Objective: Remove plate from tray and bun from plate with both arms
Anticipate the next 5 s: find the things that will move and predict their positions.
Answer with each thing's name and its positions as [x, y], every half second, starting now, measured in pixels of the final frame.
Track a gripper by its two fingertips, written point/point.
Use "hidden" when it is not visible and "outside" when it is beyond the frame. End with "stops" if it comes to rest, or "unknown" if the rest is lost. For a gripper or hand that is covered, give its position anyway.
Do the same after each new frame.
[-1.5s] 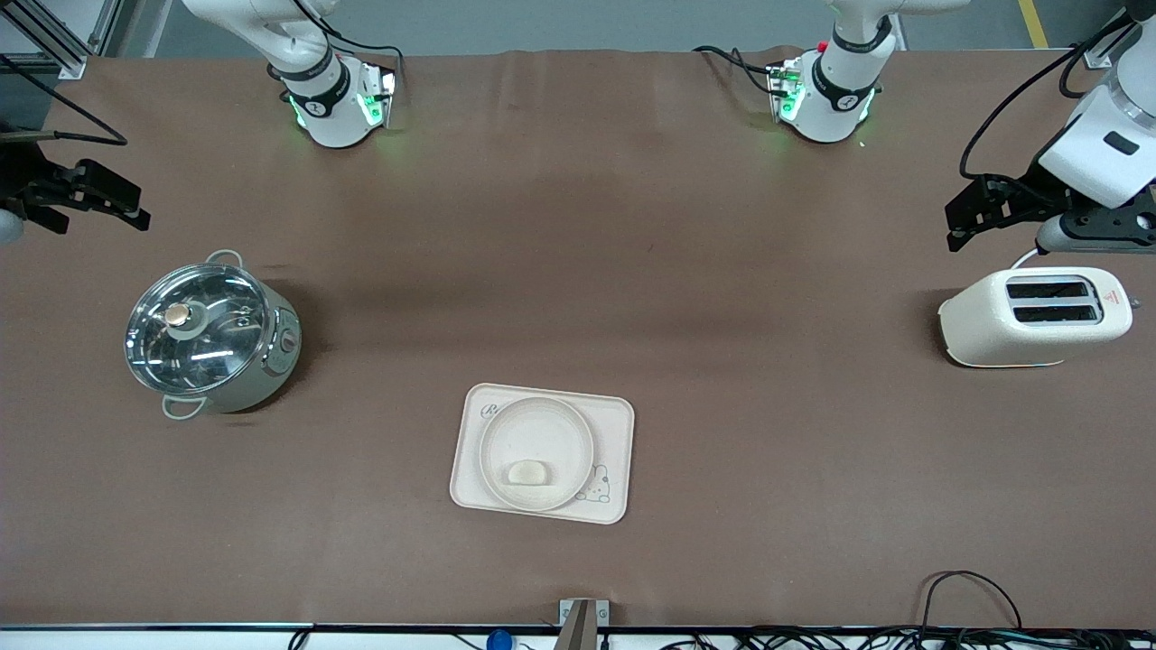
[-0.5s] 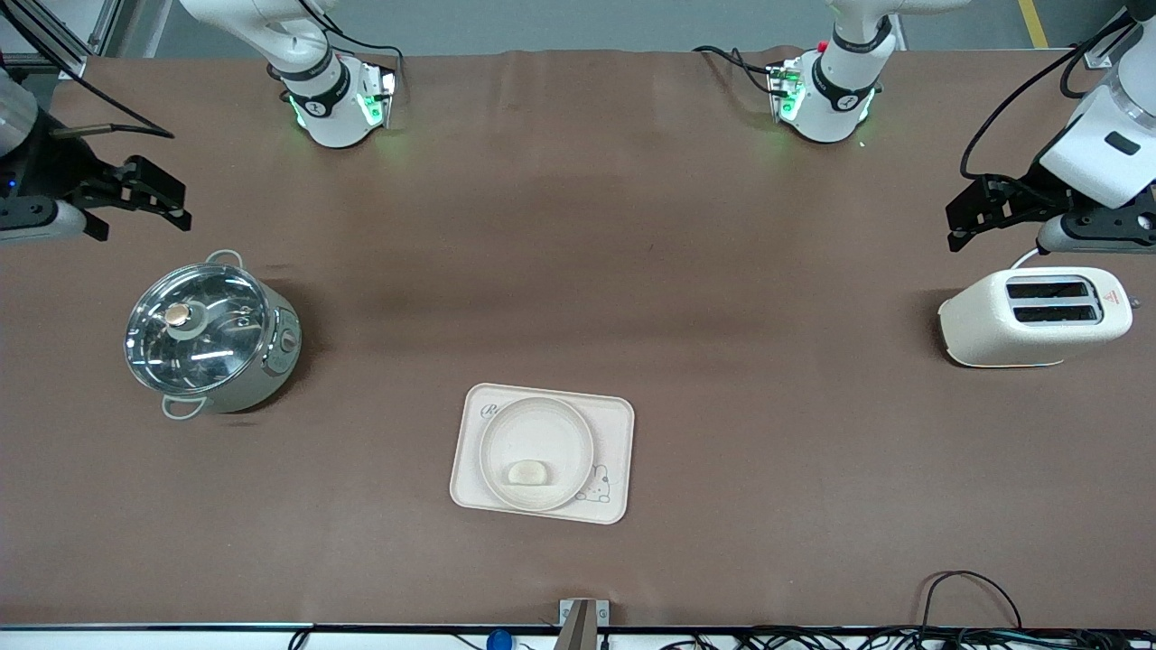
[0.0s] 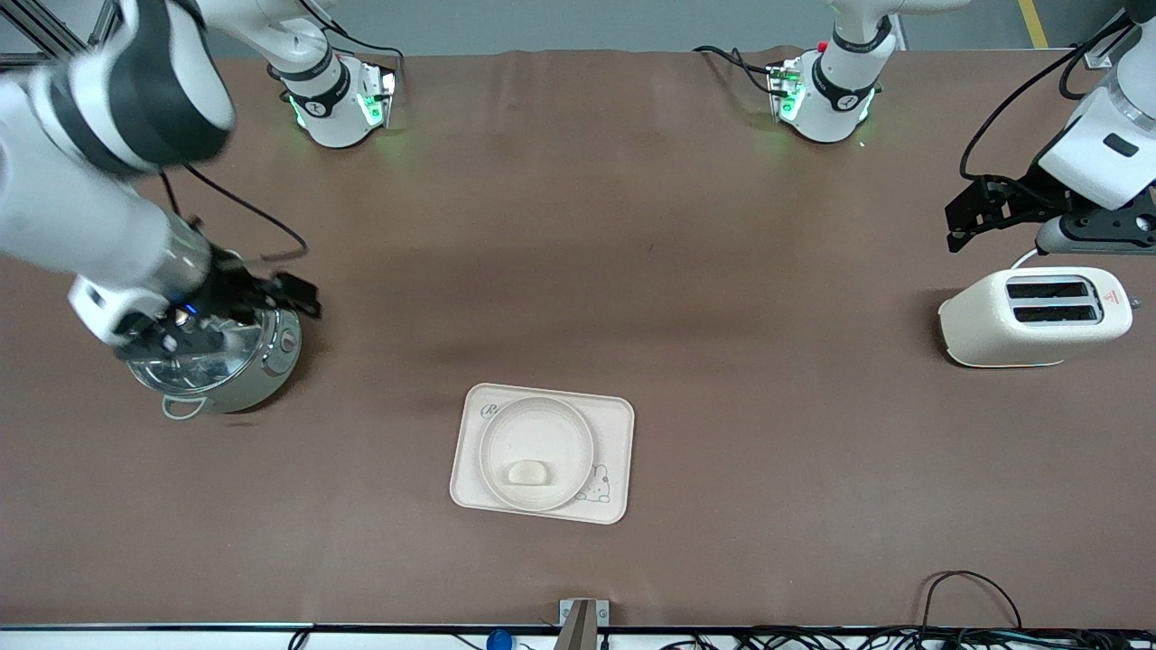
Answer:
round cream plate: [536, 453] [536, 453] [536, 453] [537, 453] [540, 454] [544, 455] [553, 396] [562, 337] [567, 307] [555, 309] [555, 309]
small pale bun: [526, 473] [526, 473] [526, 473] [526, 473] [530, 475] [535, 476] [546, 419] [558, 362] [563, 329] stops
robot's left gripper: [954, 247]/[1035, 249] [953, 247]/[1034, 250] [953, 247]/[1034, 250] [953, 247]/[1034, 250] [953, 247]/[1034, 250] [953, 247]/[1034, 250] [953, 247]/[1034, 250] [953, 247]/[1034, 250] [953, 247]/[1034, 250] [942, 235]/[1021, 238] [903, 230]/[979, 236]
robot's right gripper: [255, 318]/[315, 312] [383, 374]/[433, 378] [446, 427]/[493, 434] [465, 440]/[506, 446] [472, 448]/[495, 450] [490, 452]/[494, 452] [513, 427]/[516, 428] [509, 343]/[512, 343] [516, 313]/[519, 313] [497, 314]/[515, 310] [451, 319]/[497, 312]

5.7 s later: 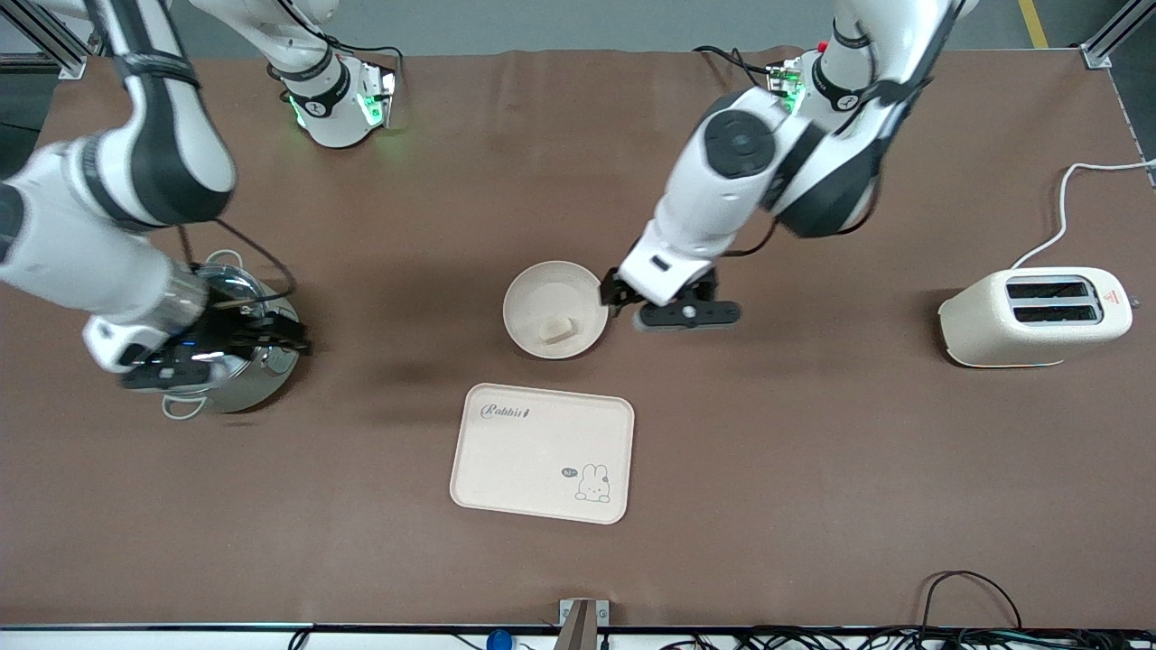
small pale bun: [555, 330] [555, 330] [555, 330] [557, 330] [579, 341] [628, 362] [796, 413] [821, 407] stops
robot's left gripper: [614, 312]/[671, 310] [541, 323]/[589, 322] [531, 323]/[576, 322] [535, 326]/[578, 325] [549, 333]/[562, 333] [628, 355]/[636, 355] [795, 407]/[804, 408] [808, 404]/[834, 408] [813, 416]/[867, 424] [865, 365]/[933, 372] [960, 268]/[1037, 273]
robot's right gripper: [250, 354]/[304, 350] [92, 327]/[163, 325] [27, 240]/[105, 242] [28, 233]/[107, 233] [59, 244]/[138, 241] [67, 247]/[148, 242] [74, 247]/[155, 242] [81, 247]/[161, 241] stops

